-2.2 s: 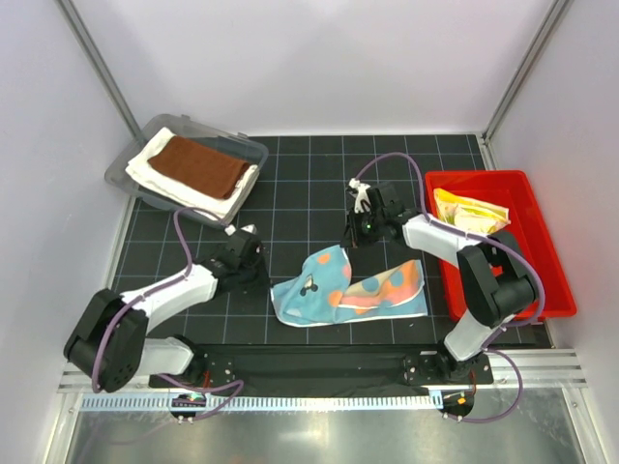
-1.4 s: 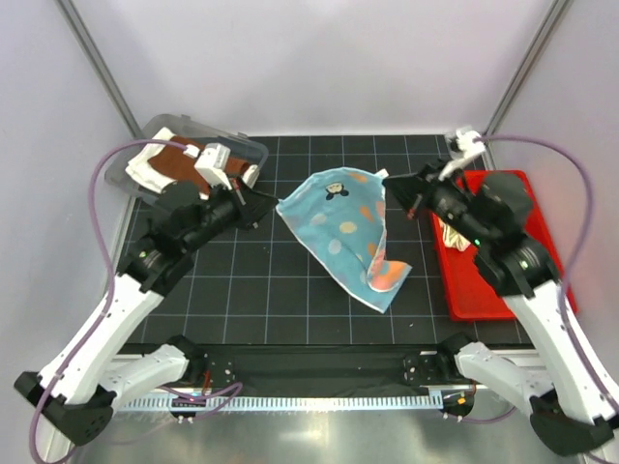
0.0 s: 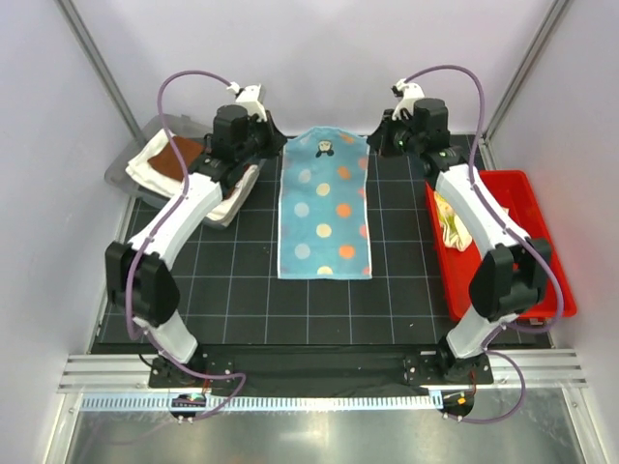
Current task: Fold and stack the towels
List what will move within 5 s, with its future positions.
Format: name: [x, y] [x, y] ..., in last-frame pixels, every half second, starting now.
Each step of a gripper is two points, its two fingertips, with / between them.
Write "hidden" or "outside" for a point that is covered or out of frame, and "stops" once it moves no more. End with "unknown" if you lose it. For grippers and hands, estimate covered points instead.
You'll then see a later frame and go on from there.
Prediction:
blue polka-dot towel: [325, 207] [338, 215] [349, 253] [328, 231] [327, 233] [330, 254] [331, 263] stops
robot's left gripper: [287, 138]/[287, 138] [288, 178]/[288, 178] [287, 141]/[287, 141] [288, 147]/[288, 147] [290, 150]/[290, 150] [289, 203]/[289, 203] [286, 240]/[286, 240] [293, 263]/[293, 263] [286, 270]/[286, 270] [282, 281]/[292, 284] [281, 297]/[297, 299]
robot's right gripper: [369, 140]/[369, 140] [402, 181]/[402, 181] [411, 139]/[411, 139] [369, 150]/[369, 150] [365, 160]/[365, 160] [376, 196]/[376, 196] [377, 229]/[377, 229] [381, 244]/[381, 244] [385, 268]/[385, 268] [381, 278]/[394, 281] [379, 284]/[393, 289]

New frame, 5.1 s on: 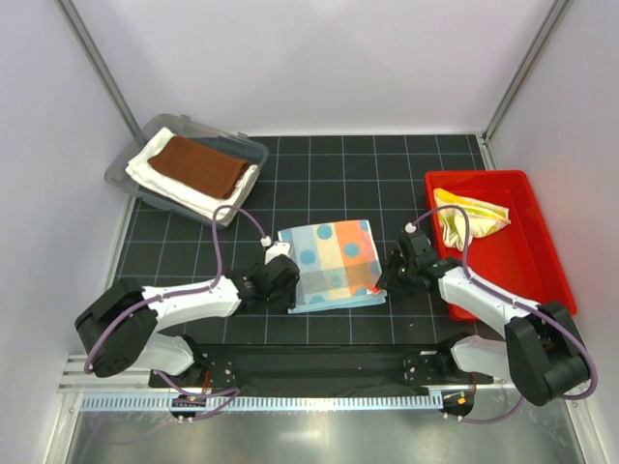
blue polka-dot towel: [332, 266] [329, 267] [328, 268] [327, 268] [327, 269] [327, 269] [325, 270] [321, 276] stops
robot's left gripper: [281, 297]/[294, 298] [281, 289]/[292, 287] [283, 302]/[292, 300] [286, 301]/[286, 301] [288, 298]/[288, 298] [288, 294]/[288, 294] [279, 298]/[279, 298] [276, 307]/[276, 307] [268, 292]/[284, 290] [272, 272]/[284, 270] [285, 237]/[296, 237]
robot's right gripper: [377, 286]/[388, 290] [372, 295]/[382, 299] [378, 296]/[380, 297] [380, 298]/[380, 298] [374, 293]/[382, 296] [375, 291]/[375, 291] [369, 286]/[369, 286] [370, 302]/[370, 302] [365, 288]/[369, 290] [363, 309]/[371, 312] [358, 243]/[362, 244]

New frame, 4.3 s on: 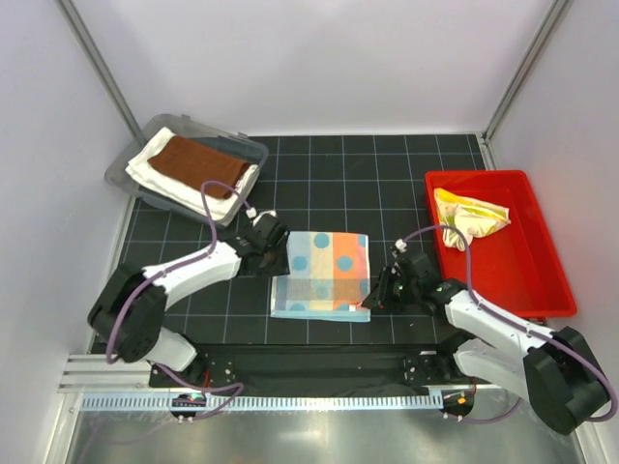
blue polka-dot towel: [321, 276] [321, 277] [320, 276] [319, 274] [319, 274] [319, 274] [320, 272] [322, 270] [324, 268] [328, 258] [331, 263]
robot's left gripper: [273, 273]/[287, 272] [280, 238]/[292, 237] [281, 238]/[291, 236] [286, 209]/[298, 212] [285, 230]/[294, 234] [279, 230]/[287, 233] [276, 228]/[284, 232] [280, 229]/[286, 232] [286, 225]/[286, 225] [285, 218]/[285, 218] [288, 230]/[288, 230]
robot's right gripper: [363, 305]/[368, 307] [355, 261]/[361, 262] [359, 247]/[363, 248] [355, 226]/[369, 225] [359, 236]/[367, 235] [362, 237]/[363, 236] [364, 235]/[364, 235] [366, 233]/[366, 233] [366, 231]/[366, 231] [371, 214]/[371, 214] [379, 226]/[379, 226]

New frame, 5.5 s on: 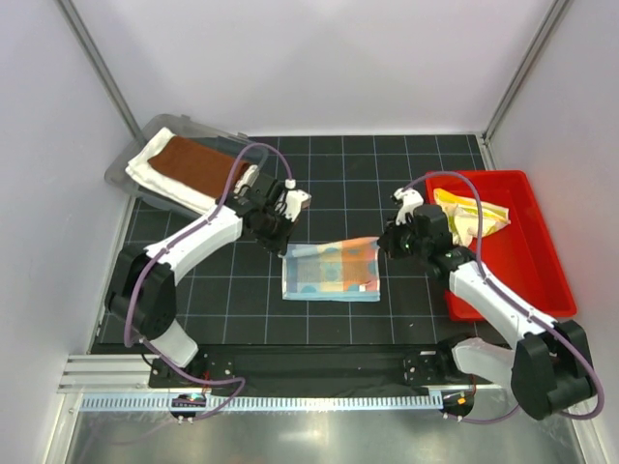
blue polka-dot towel: [331, 272] [332, 276] [333, 279] [333, 280] [333, 280] [334, 280] [336, 280] [338, 280] stops
robot's left gripper: [286, 253]/[286, 253] [287, 270]/[287, 270] [287, 275]/[287, 275] [284, 285]/[285, 285] [280, 276]/[290, 281] [271, 290]/[284, 290] [283, 291]/[286, 291] [294, 284]/[305, 283] [307, 301]/[317, 298] [283, 276]/[298, 273] [295, 281]/[308, 278]
robot's right gripper: [379, 241]/[379, 241] [385, 257]/[385, 257] [384, 281]/[384, 281] [381, 292]/[389, 294] [379, 275]/[390, 279] [375, 297]/[386, 302] [382, 296]/[384, 297] [380, 283]/[392, 288] [364, 292]/[367, 293] [367, 288]/[370, 288] [361, 290]/[364, 290]

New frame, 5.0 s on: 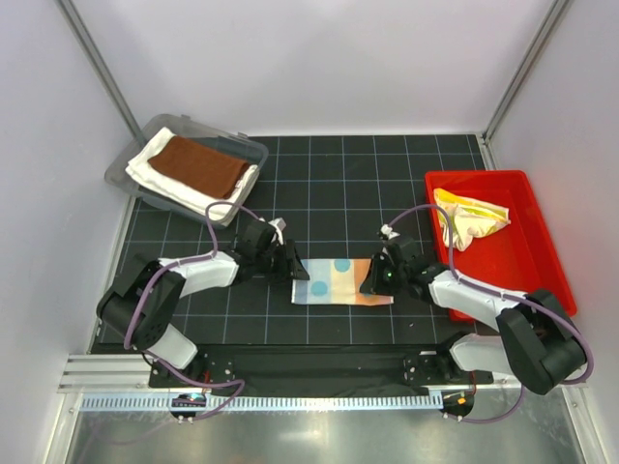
blue polka-dot towel: [340, 281] [343, 281] [316, 262] [279, 230] [237, 185] [203, 171] [200, 169] stops
yellow patterned towel: [467, 218] [467, 218] [467, 218] [467, 218] [467, 218] [467, 218] [467, 218] [467, 218] [458, 203] [386, 127] [329, 288]
robot's left gripper: [295, 281]/[308, 278] [306, 281]/[307, 281] [290, 260]/[290, 260] [242, 202]/[242, 202] [200, 159]/[200, 159] [174, 153]/[174, 153] [168, 144]/[193, 148] [256, 153]/[286, 151] [266, 185]/[297, 185] [194, 165]/[235, 167] [232, 221]/[264, 226]
robot's right gripper: [361, 290]/[364, 290] [360, 288]/[364, 288] [346, 265]/[371, 266] [345, 257]/[371, 257] [347, 249]/[374, 251] [342, 235]/[368, 238] [353, 212]/[382, 217] [467, 191]/[494, 211] [474, 198]/[474, 198] [377, 135]/[377, 135] [354, 259]/[365, 264]

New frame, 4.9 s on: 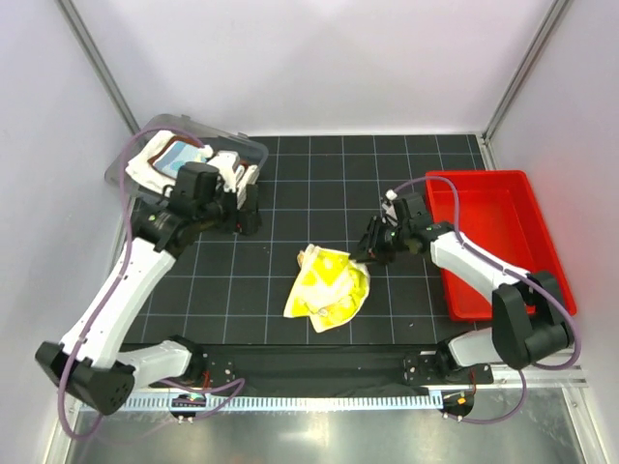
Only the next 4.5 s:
yellow patterned towel: [329, 288] [332, 287] [334, 286] [336, 287] [339, 286] [339, 286] [342, 279] [348, 264] [338, 248] [337, 230]
robot's left gripper: [227, 217]/[261, 221] [269, 259]/[293, 262] [276, 284]/[298, 286] [277, 300]/[297, 301] [293, 302]/[307, 304] [288, 308]/[303, 310] [288, 298]/[288, 298] [287, 236]/[287, 236] [277, 182]/[277, 182] [277, 163]/[277, 163]
robot's right gripper: [351, 256]/[357, 259] [340, 226]/[357, 228] [316, 242]/[324, 241] [319, 247]/[319, 247] [326, 245]/[326, 245] [331, 240]/[331, 240] [343, 228]/[343, 228] [413, 215]/[413, 215] [423, 163]/[423, 163] [373, 138]/[373, 138]

